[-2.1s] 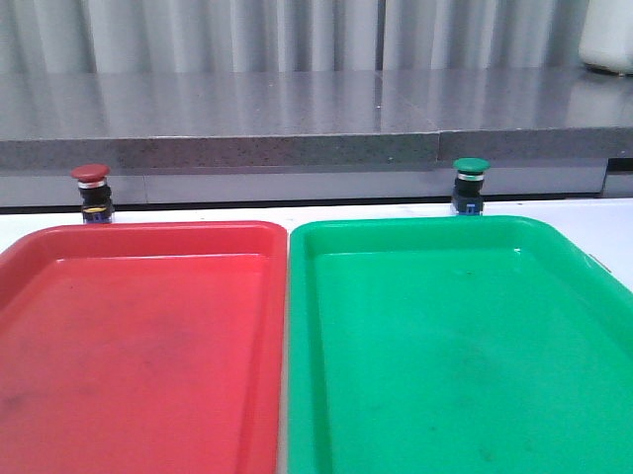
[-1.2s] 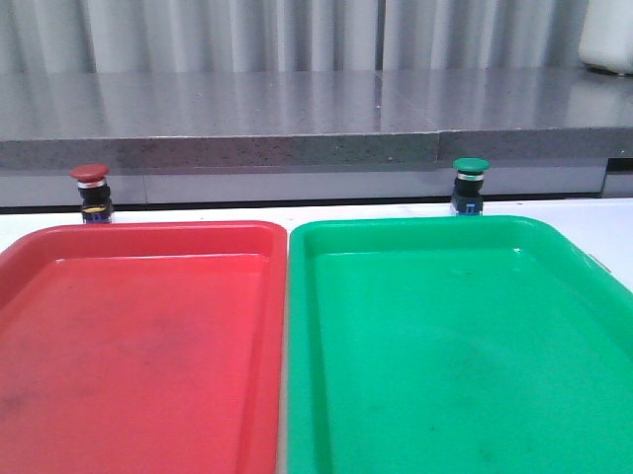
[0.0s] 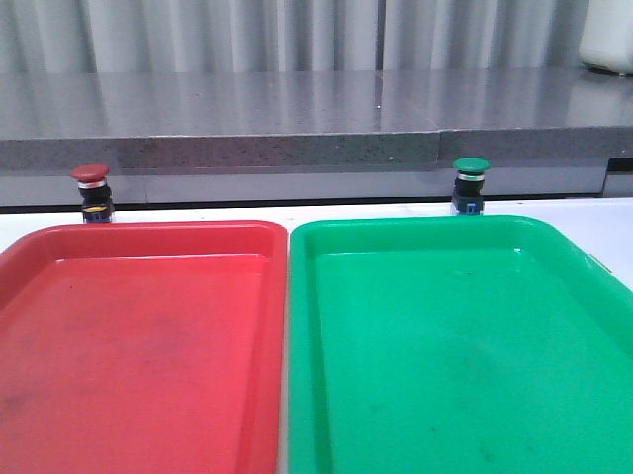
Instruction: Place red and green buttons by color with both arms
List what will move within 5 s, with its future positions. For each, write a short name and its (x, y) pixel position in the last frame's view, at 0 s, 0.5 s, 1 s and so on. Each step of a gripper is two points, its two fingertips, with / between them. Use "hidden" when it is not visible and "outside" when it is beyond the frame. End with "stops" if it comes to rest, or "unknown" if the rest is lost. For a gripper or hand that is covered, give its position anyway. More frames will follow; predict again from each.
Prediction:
red push button: (94, 197) (94, 197) (94, 197) (94, 197) (94, 197) (95, 196) (88, 210) (78, 280) (84, 291) (88, 300) (88, 300)
robot's left gripper: outside outside outside (20, 130)/(96, 130) (77, 179)/(130, 180) (92, 190)/(122, 190) (74, 97)/(108, 99) (83, 269)/(121, 273) (86, 282)/(131, 286) (81, 214)/(144, 217) outside

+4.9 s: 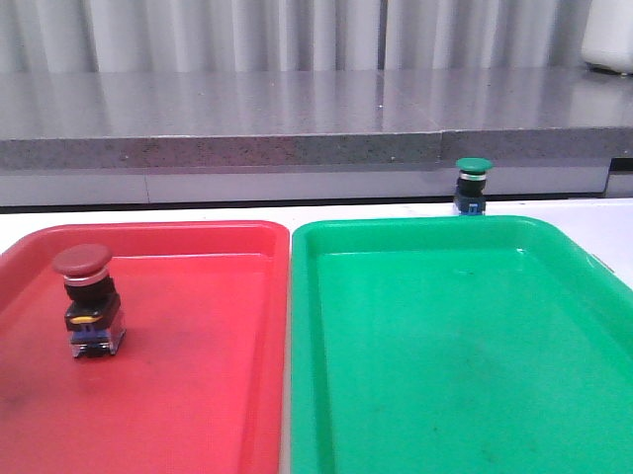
green push button: (470, 190) (470, 190) (470, 190) (470, 190) (470, 190) (470, 190) (470, 190) (470, 180) (494, 129) (504, 161) (488, 274)
robot's right gripper: outside outside outside outside outside (457, 55)/(518, 68) (438, 123)/(490, 136) (446, 139)/(477, 146) (477, 35)/(511, 45) (486, 107)/(530, 122) (443, 225)/(486, 235)

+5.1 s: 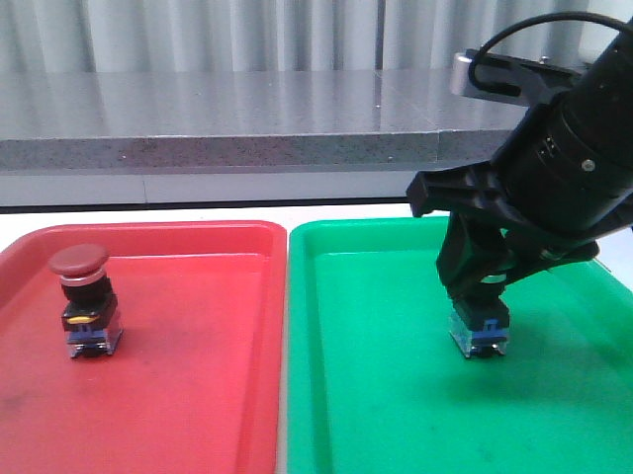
robot's right gripper: (442, 223)/(485, 233) (441, 99)/(508, 123) outside outside outside outside outside outside outside outside outside

